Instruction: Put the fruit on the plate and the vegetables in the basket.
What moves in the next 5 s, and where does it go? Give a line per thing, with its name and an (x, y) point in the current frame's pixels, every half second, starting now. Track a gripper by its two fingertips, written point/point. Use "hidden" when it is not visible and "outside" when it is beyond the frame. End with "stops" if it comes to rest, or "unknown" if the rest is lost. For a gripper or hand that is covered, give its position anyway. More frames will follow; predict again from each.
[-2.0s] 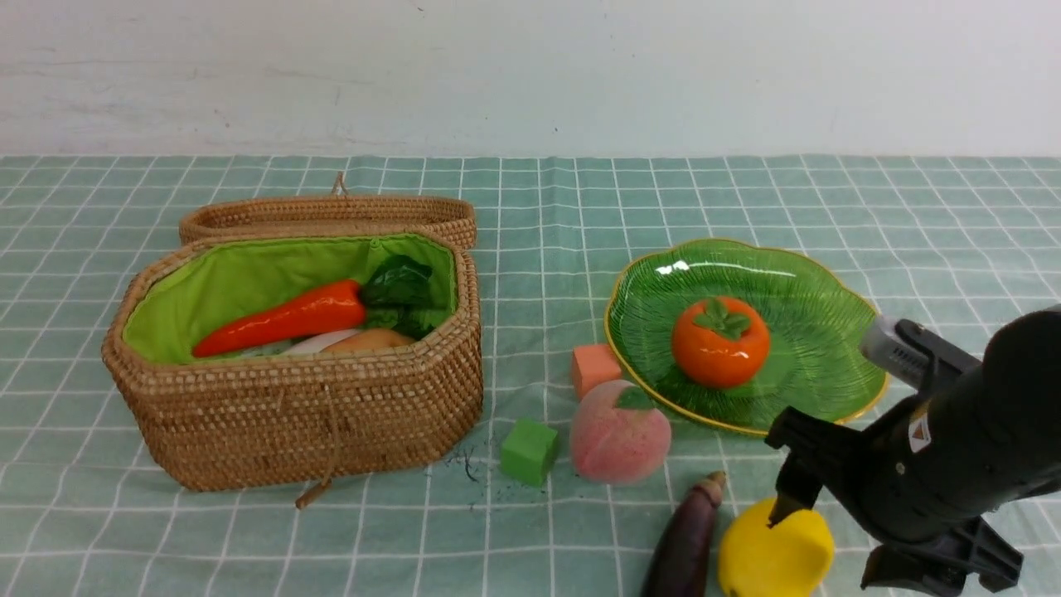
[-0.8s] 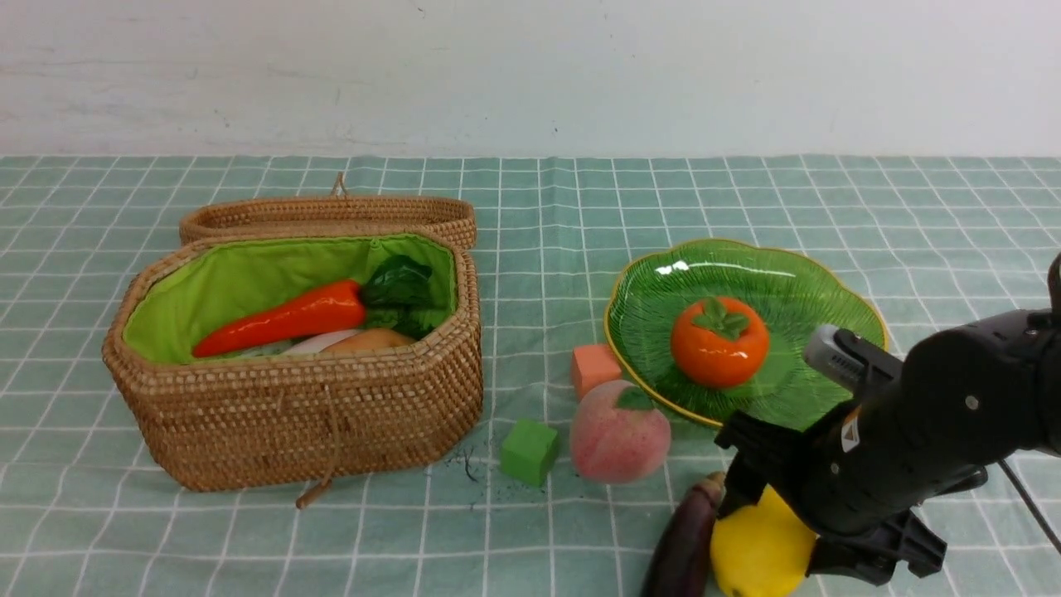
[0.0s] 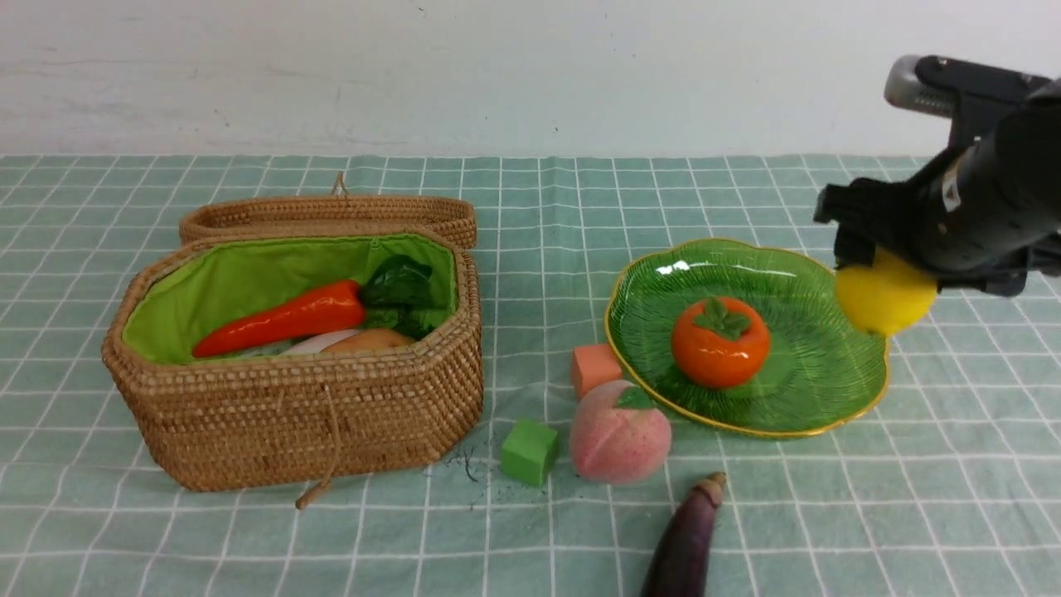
yellow lemon: (885, 289) (850, 292) (815, 296) (790, 300) (802, 308) (814, 315) (809, 316) (801, 316) (806, 316) stops
robot's right gripper: (841, 260)/(929, 277) (780, 230)/(850, 238) (755, 263)/(820, 271) (752, 256)/(827, 271) (718, 259)/(800, 260) (561, 389)/(649, 389) (577, 429)/(659, 424) (577, 429)/(653, 422) (577, 431)/(653, 423) (580, 434)/(645, 430) (615, 430)/(620, 430)

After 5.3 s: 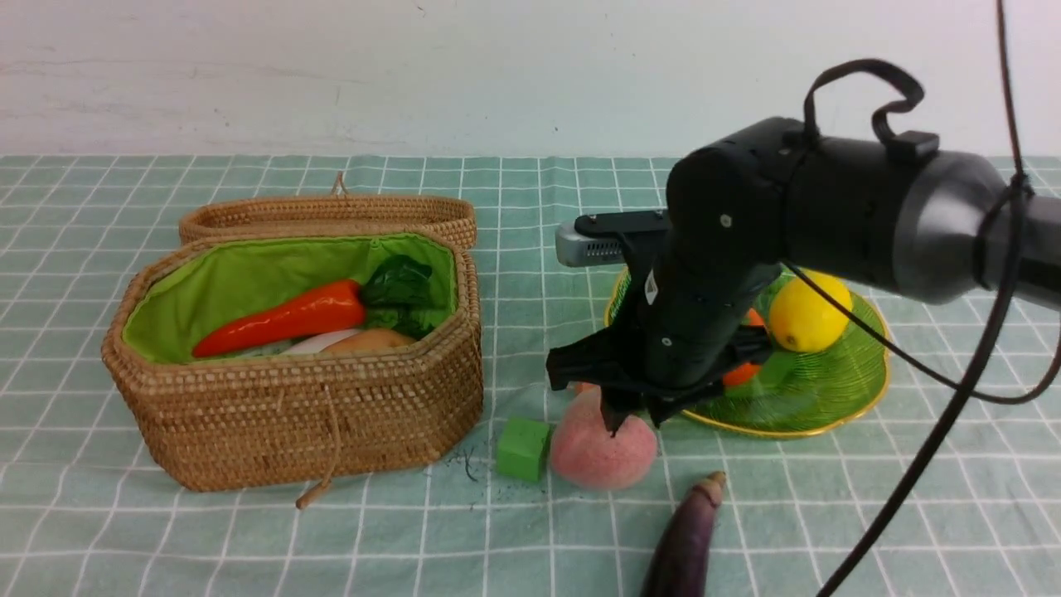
pink peach: (603, 439) (601, 440) (601, 437) (602, 436) (609, 446) (632, 409) (686, 297) (715, 246) (709, 273) (712, 272) (719, 272)
robot's right gripper: (605, 423)/(644, 417) (602, 419)/(646, 344) (596, 449)/(574, 365) (615, 467)/(588, 391) (622, 465)/(598, 394) (615, 472)/(599, 397) (698, 293)/(731, 236) (690, 258)/(745, 232) (679, 280)/(745, 258) (733, 205)/(803, 187) (762, 390)/(842, 374)

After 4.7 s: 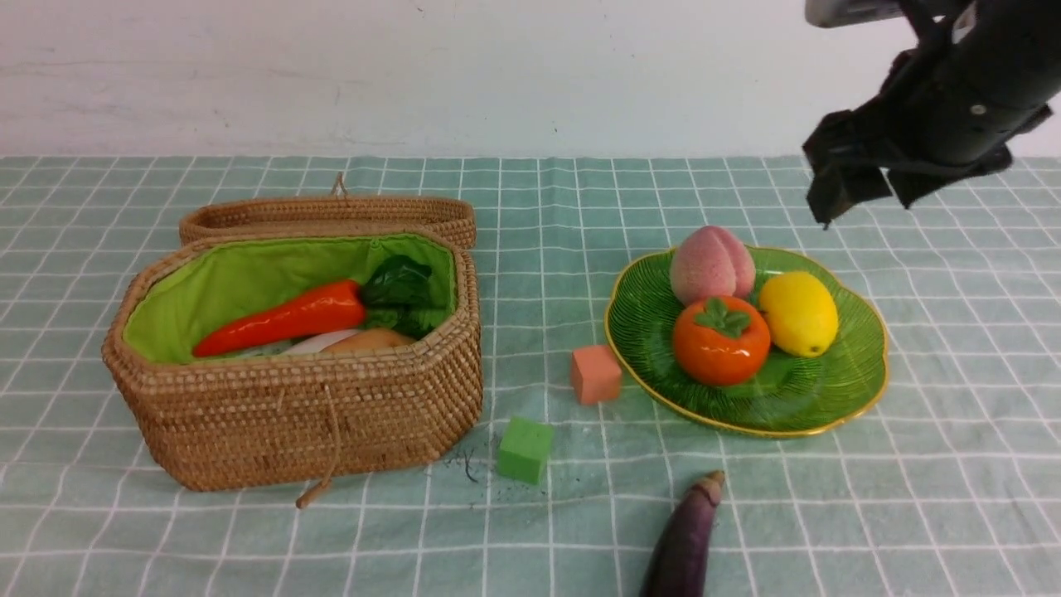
purple eggplant: (681, 556) (681, 556) (678, 555) (658, 552) (543, 302) (367, 224) (342, 288) (347, 309) stops
robot's right gripper: (802, 207)/(876, 189) (716, 501)/(799, 482) (657, 552)/(736, 580) (619, 542)/(673, 553) (522, 330)/(567, 299) (310, 230)/(348, 199) (312, 296)/(344, 250) (358, 236)/(394, 181) (709, 78)/(709, 78) (872, 391)/(872, 391) (899, 412)/(900, 410)

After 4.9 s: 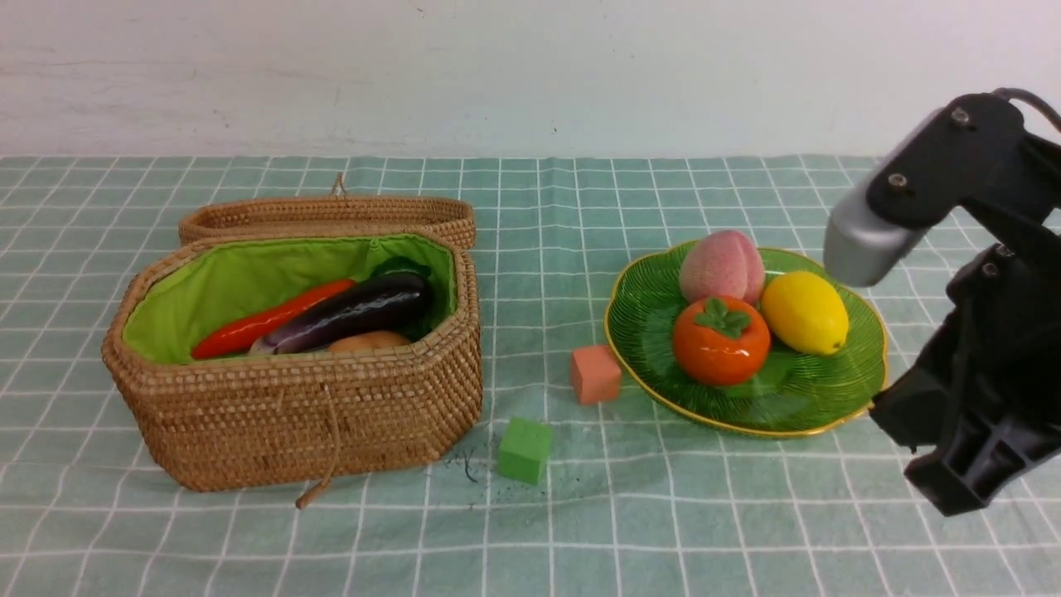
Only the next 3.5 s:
robot's right gripper: (883, 420)/(884, 418) outside outside outside stops

